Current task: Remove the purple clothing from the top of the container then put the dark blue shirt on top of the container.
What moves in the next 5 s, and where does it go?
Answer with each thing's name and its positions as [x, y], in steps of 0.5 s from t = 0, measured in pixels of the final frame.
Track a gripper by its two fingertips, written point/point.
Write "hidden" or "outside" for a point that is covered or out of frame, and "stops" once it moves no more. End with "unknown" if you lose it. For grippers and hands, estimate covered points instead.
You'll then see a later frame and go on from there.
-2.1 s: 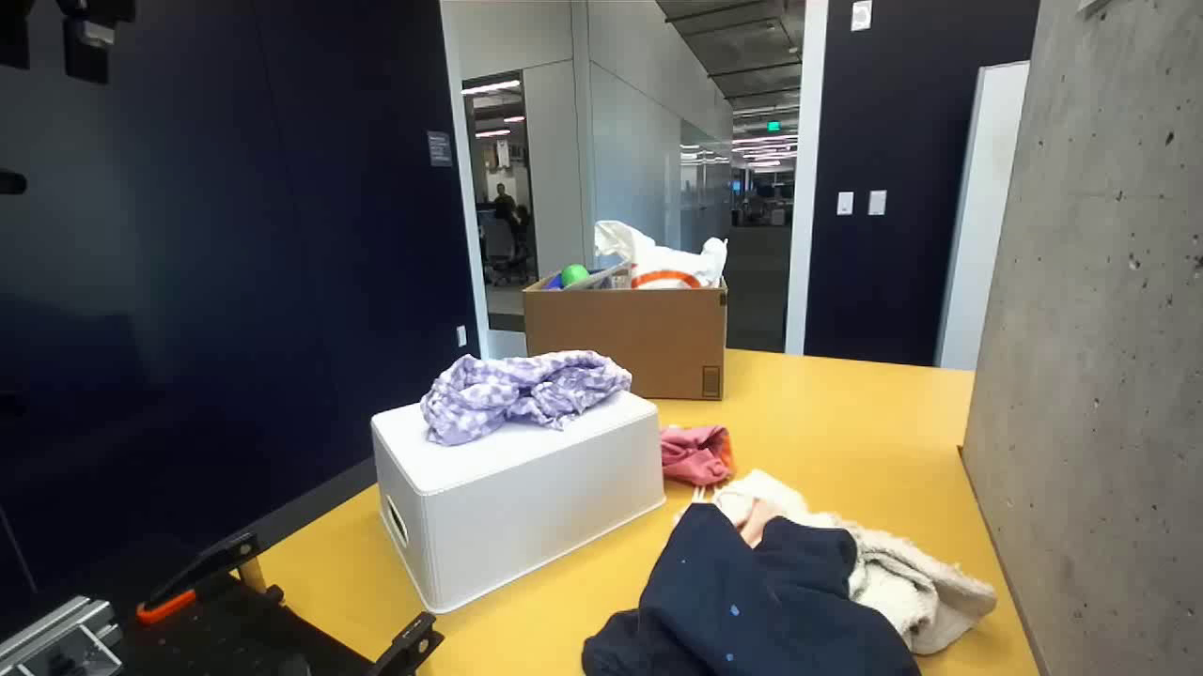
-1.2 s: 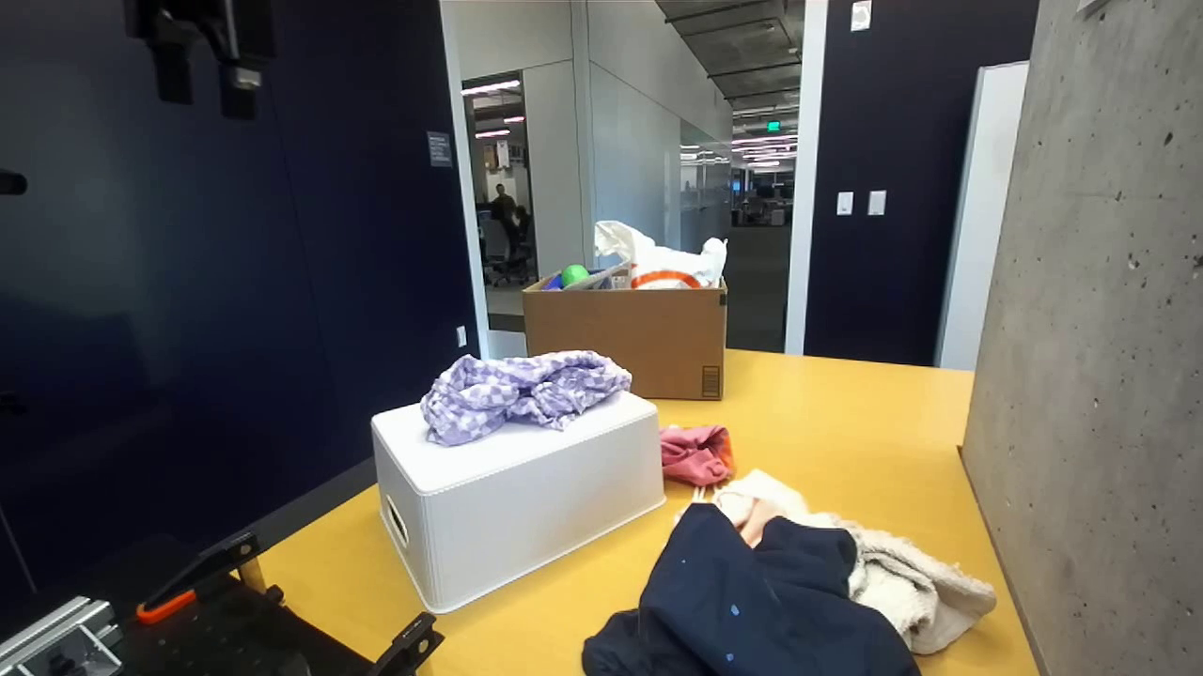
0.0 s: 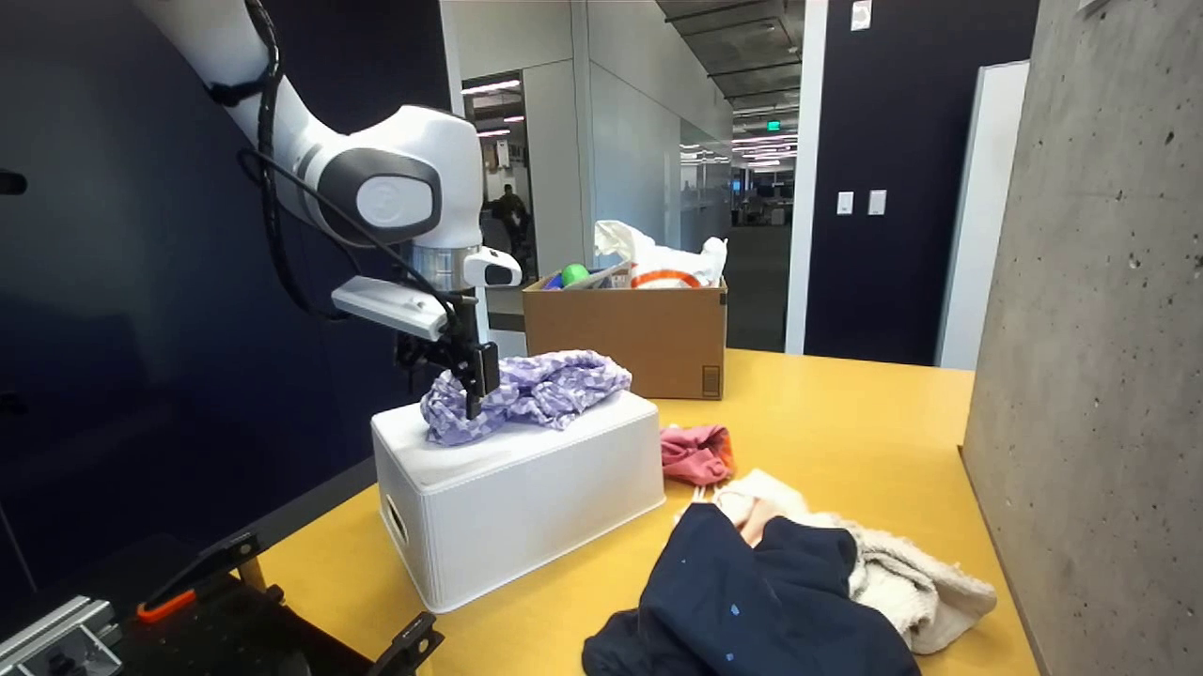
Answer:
purple checkered clothing: [523, 392] [528, 392] [534, 385] [541, 374] [518, 354] [624, 374] [751, 401] [868, 434] [865, 542] stops
gripper: [472, 415]/[420, 395] [503, 426]/[461, 416] [470, 417]/[457, 415] [490, 369]/[485, 369] [465, 306]/[459, 306] [567, 204]/[560, 205] [770, 238]/[761, 238] [907, 266]/[894, 265] [853, 264]/[793, 251] [758, 367]/[668, 317] [663, 520]/[592, 451]

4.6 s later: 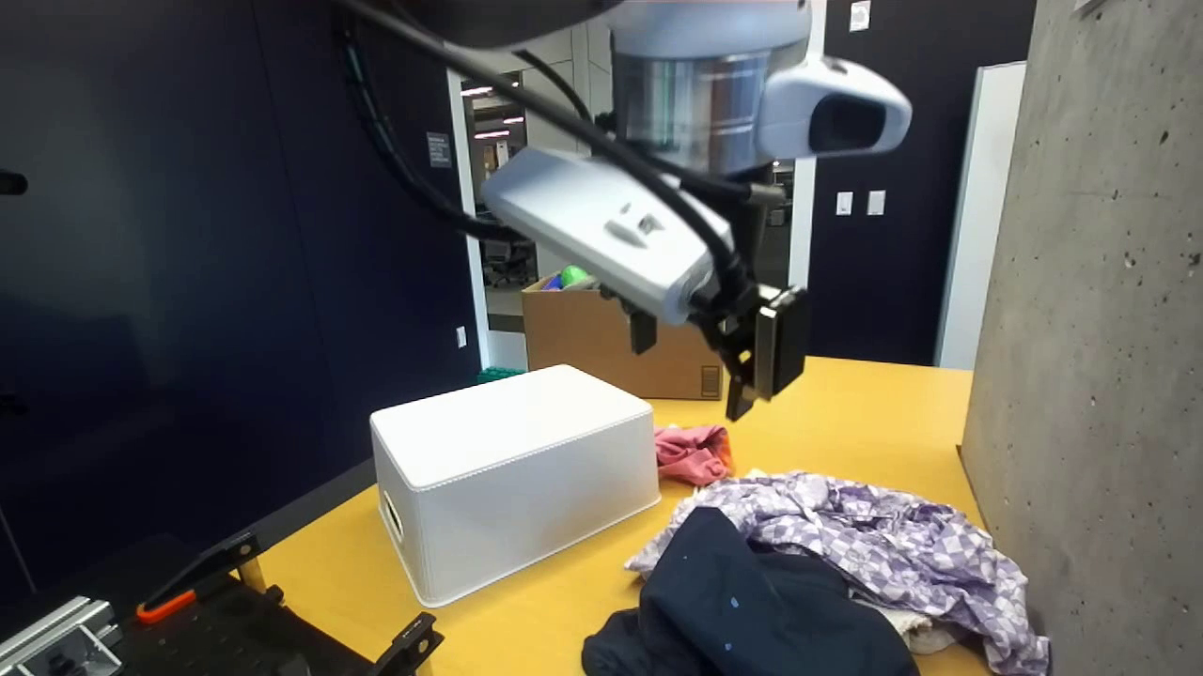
dark blue shirt: [748, 610] [748, 610] [748, 612] [748, 614] [748, 616] [746, 609] [741, 572] [705, 489] [600, 425] [502, 368] [504, 395]
gripper: [739, 405]/[650, 348] [654, 545]/[588, 474] [694, 642]/[632, 559] [737, 648]/[676, 569] [721, 639]/[688, 596] [709, 610]/[702, 601] [736, 469]/[728, 463] [705, 340]/[698, 337] [567, 278]/[562, 276] [475, 247]/[464, 245] [520, 278]/[482, 269]

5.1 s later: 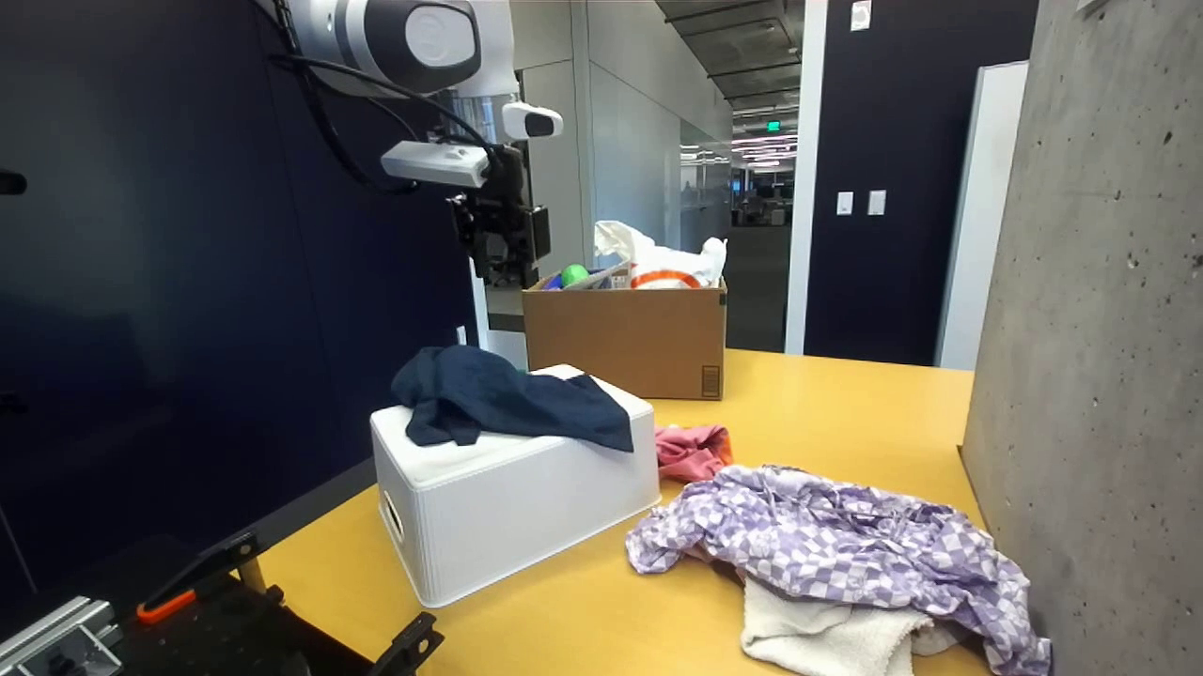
dark blue shirt: [504, 398] [504, 398] [504, 398] [504, 398] [504, 398] [504, 398] [504, 398] [505, 398] [508, 397] [524, 394] [552, 391]
gripper: [529, 286]/[487, 276] [549, 369]/[497, 350] [554, 428]/[501, 405] [559, 396]/[509, 373] [531, 399]/[477, 373] [545, 396]/[481, 388] [569, 392]/[508, 399] [576, 401]/[528, 409] [567, 408]/[552, 411] [600, 405]/[599, 405] [660, 394]/[659, 395]

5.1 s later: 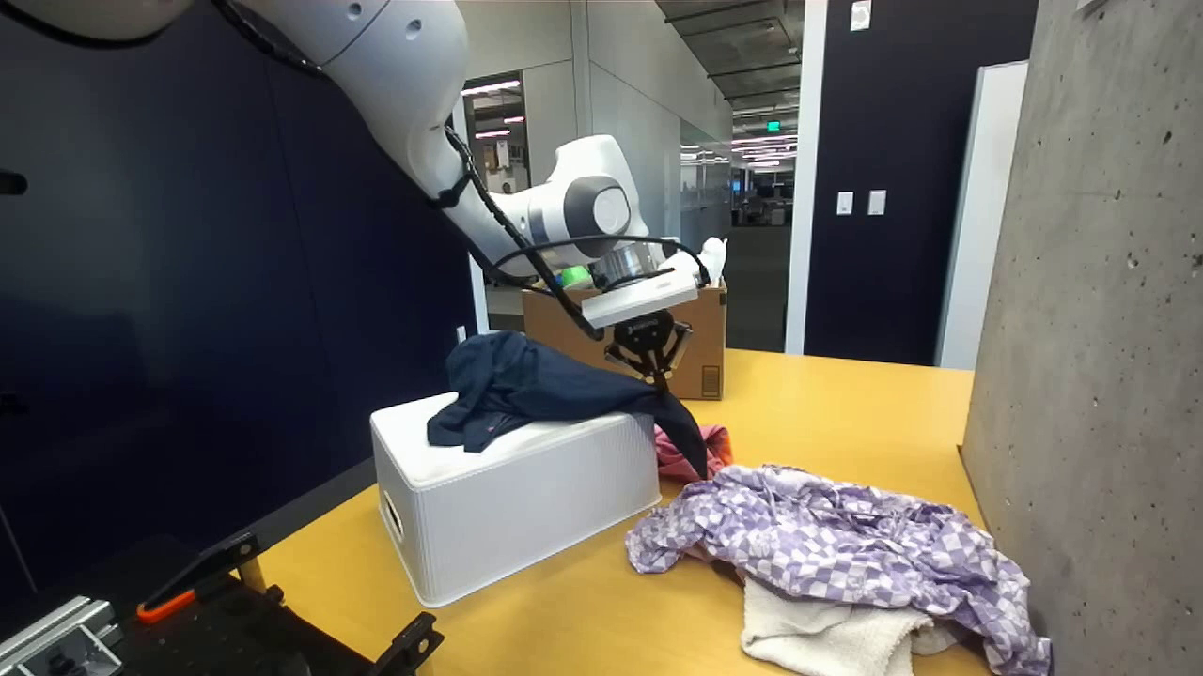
dark blue shirt: [556, 391] [555, 394] [554, 394] [554, 394] [554, 394] [555, 394] [556, 394] [558, 393] [541, 385] [497, 390] [494, 413]
gripper: [665, 394]/[664, 394] [679, 372]/[650, 380] [611, 318]/[555, 331] [482, 351]/[425, 358] [461, 387]/[404, 391] [476, 420]/[420, 423] [473, 429]/[442, 430] [465, 415]/[461, 416] [434, 341]/[430, 342] [336, 304]/[332, 304] [336, 326]/[315, 326]

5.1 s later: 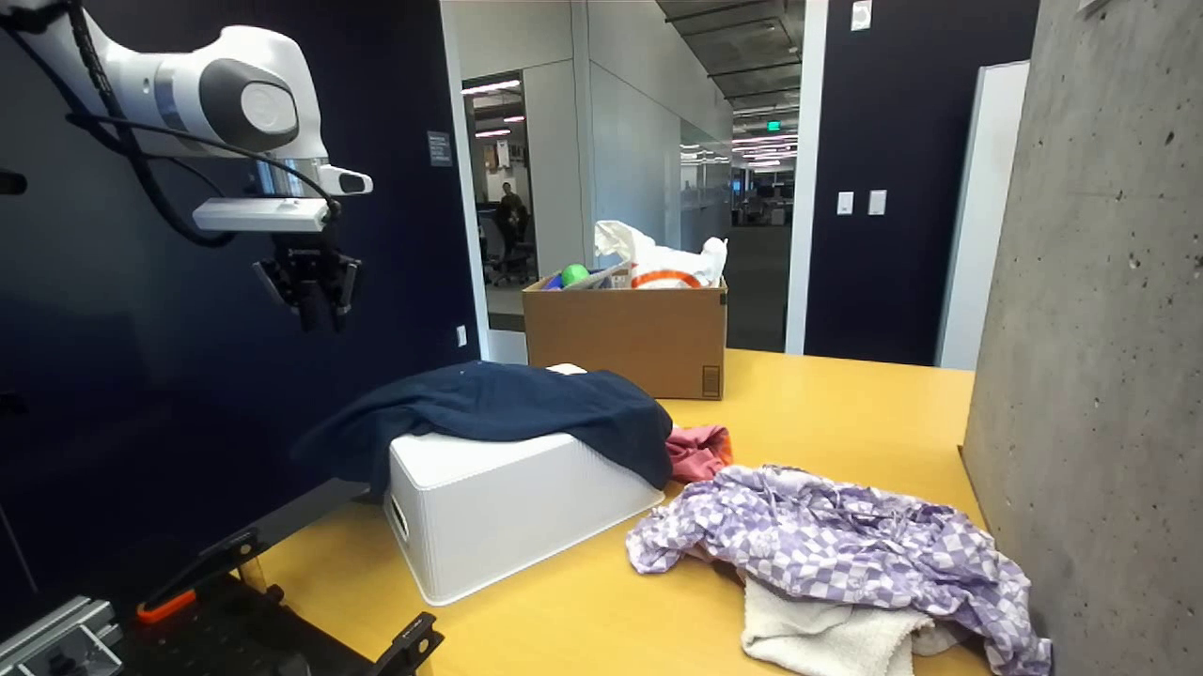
gripper: [341, 327]/[315, 327] [391, 331]/[335, 329] [445, 372]/[386, 368] [474, 400]/[428, 386] [478, 413]/[452, 387] [469, 416]/[453, 387] [468, 428]/[454, 399] [468, 439]/[461, 422] [477, 430]/[477, 430] [469, 416]/[469, 415] [448, 414]/[447, 414]

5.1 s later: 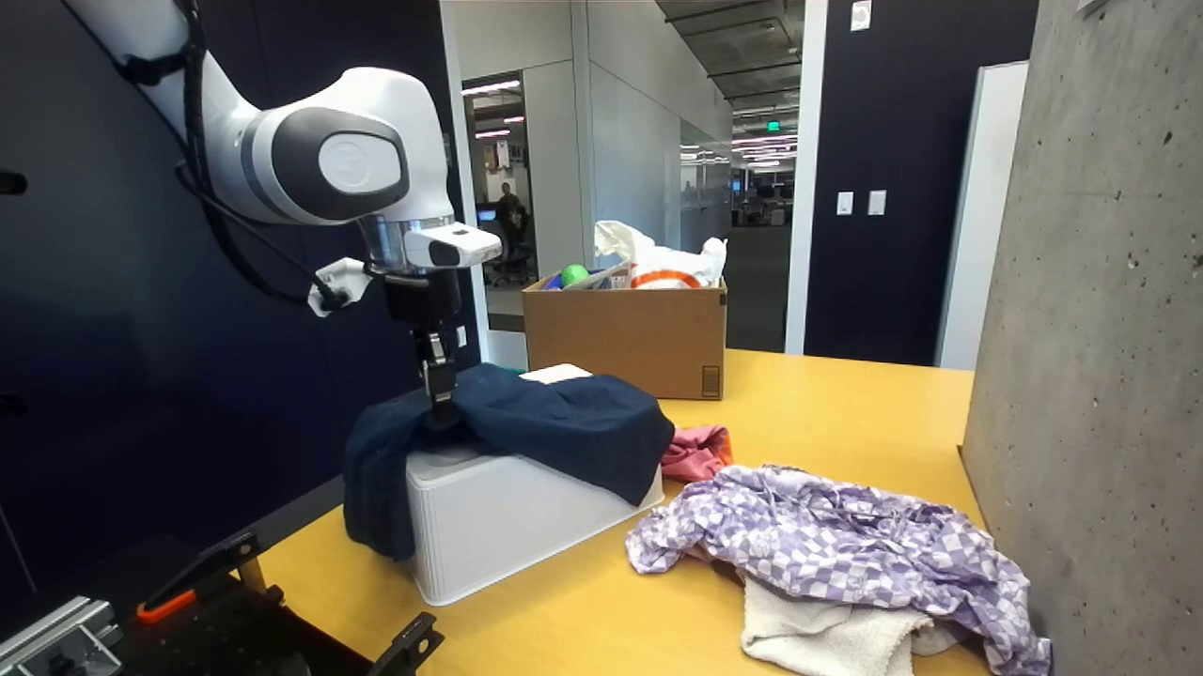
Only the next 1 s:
gripper: [446, 414]/[446, 414] [418, 435]/[417, 434] [422, 439]/[415, 424]

